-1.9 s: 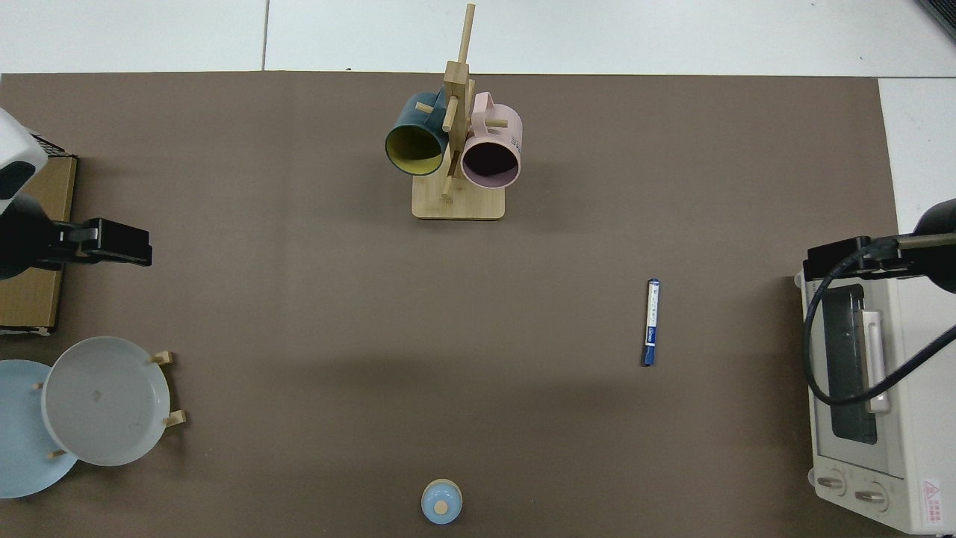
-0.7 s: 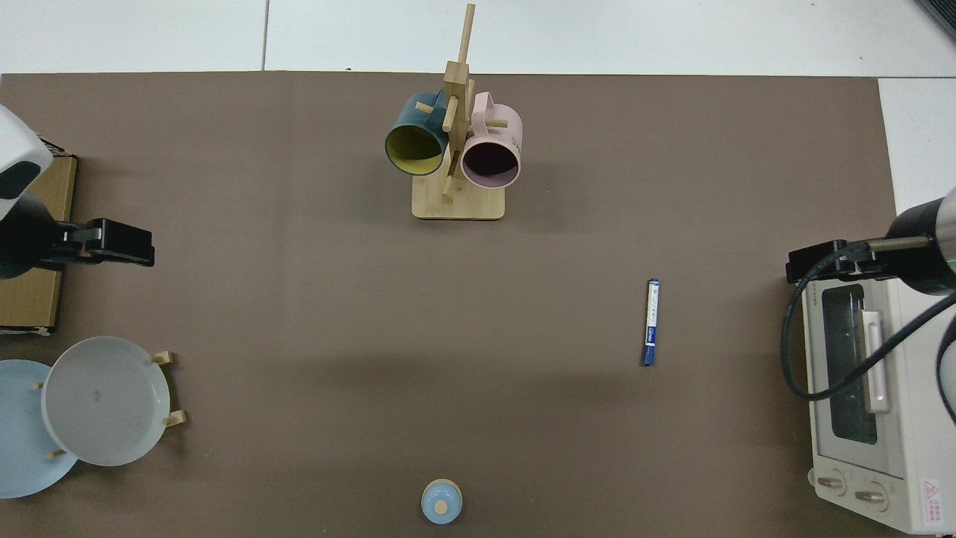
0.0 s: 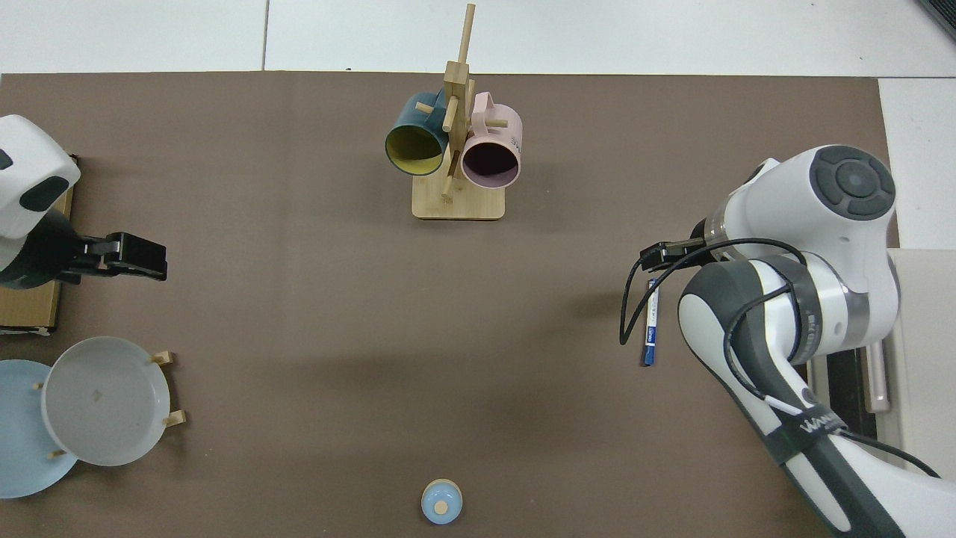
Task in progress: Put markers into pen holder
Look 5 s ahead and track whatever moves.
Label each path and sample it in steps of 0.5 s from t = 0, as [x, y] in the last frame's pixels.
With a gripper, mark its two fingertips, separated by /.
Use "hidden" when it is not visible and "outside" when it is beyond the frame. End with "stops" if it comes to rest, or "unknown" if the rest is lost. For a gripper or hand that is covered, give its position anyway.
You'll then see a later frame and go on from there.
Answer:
blue and white marker: [651, 321] [651, 321] hidden hidden hidden hidden [614, 299] [540, 307] [494, 311] [471, 311] [442, 319]
robot's left gripper: [159, 272]/[77, 276] [163, 276]/[82, 281] [166, 279]/[85, 283] [166, 279]/[85, 284] [167, 279]/[86, 283] [173, 262]/[93, 257] [167, 279]/[102, 237] [191, 290]/[151, 226] [255, 313]/[225, 248] [334, 337]/[307, 270] [395, 363]/[368, 296]
robot's right gripper: [711, 261]/[652, 266] [687, 283]/[635, 287] [670, 290]/[625, 291] [659, 290]/[635, 291] [652, 285]/[643, 285] [642, 267]/[632, 266] [602, 268]/[592, 265] [559, 272]/[549, 266] [522, 282]/[513, 273] [500, 292]/[492, 281] [487, 298]/[480, 286]

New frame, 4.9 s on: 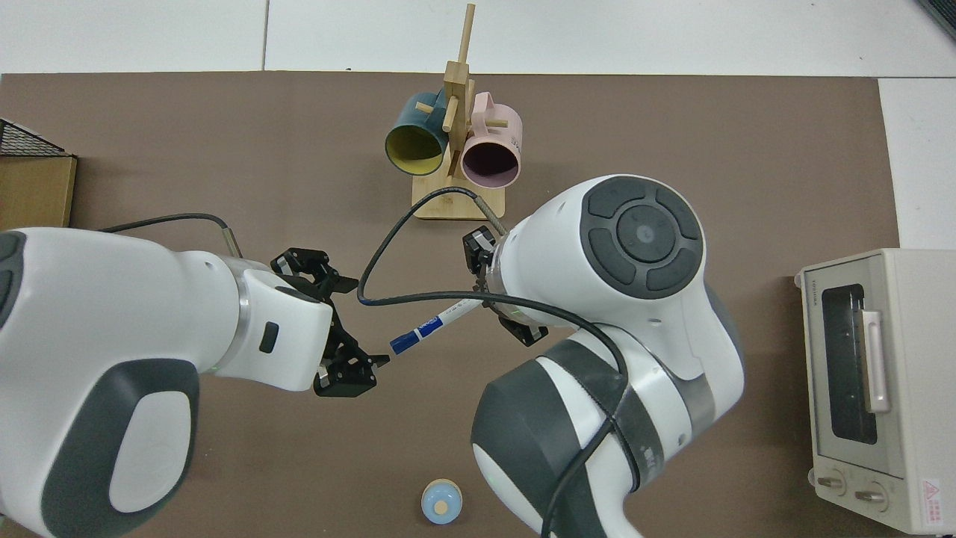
blue and white marker: [442, 320] [441, 315] [439, 316] [437, 320] [431, 312] [395, 303] [352, 303] [270, 301] [130, 285] [19, 263] hidden
robot's left gripper: [388, 360]/[360, 292] [420, 370]/[389, 305] [412, 343]/[405, 328] [413, 345]/[406, 332] [399, 342]/[393, 330] [361, 333]/[354, 321] [294, 332]/[287, 320] [156, 324]/[150, 311] [32, 309]/[27, 294] outside outside
robot's right gripper: [487, 300]/[481, 288] [487, 297]/[480, 286] [486, 299]/[480, 287] [488, 307]/[474, 280] [534, 320]/[480, 271] [692, 287]/[614, 278] [810, 270]/[721, 273] [818, 272]/[733, 271] [835, 271]/[751, 266] [847, 270]/[763, 264] [847, 270]/[763, 264]

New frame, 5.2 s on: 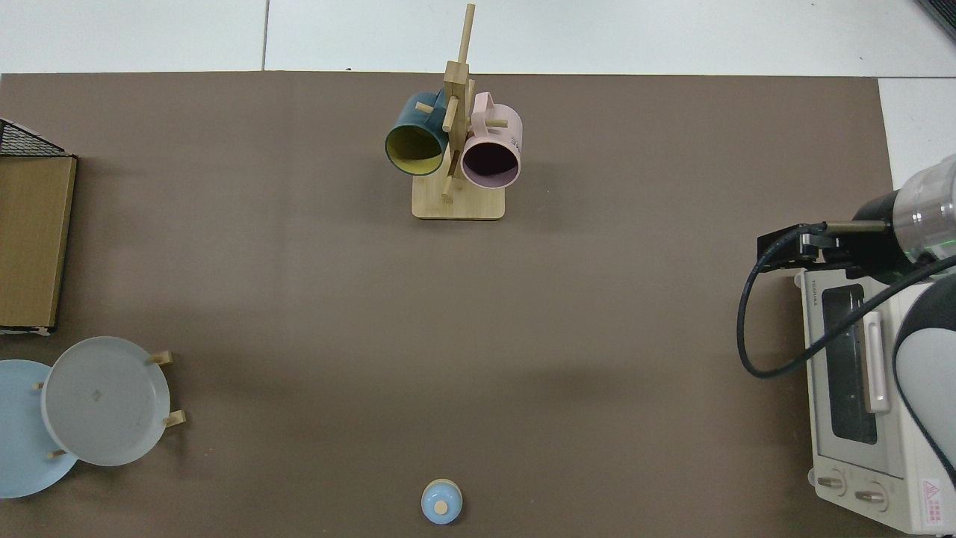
robot's left gripper: outside outside outside outside outside outside outside outside outside outside [80, 256]/[2, 220]

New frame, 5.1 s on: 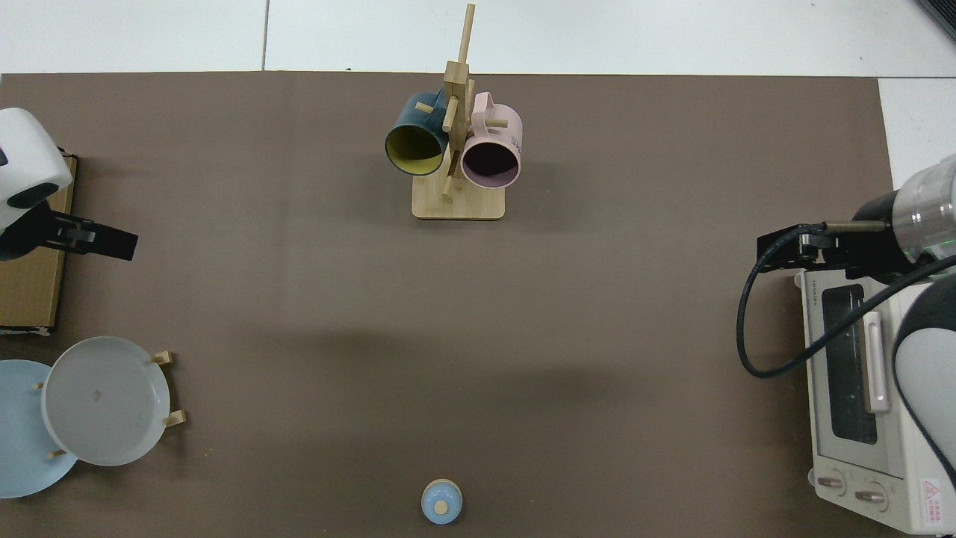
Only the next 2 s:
robot's left gripper: [112, 249]/[29, 227] [153, 251]/[66, 259] [165, 253]/[77, 261] [164, 250]/[76, 259] [166, 241]/[78, 246]

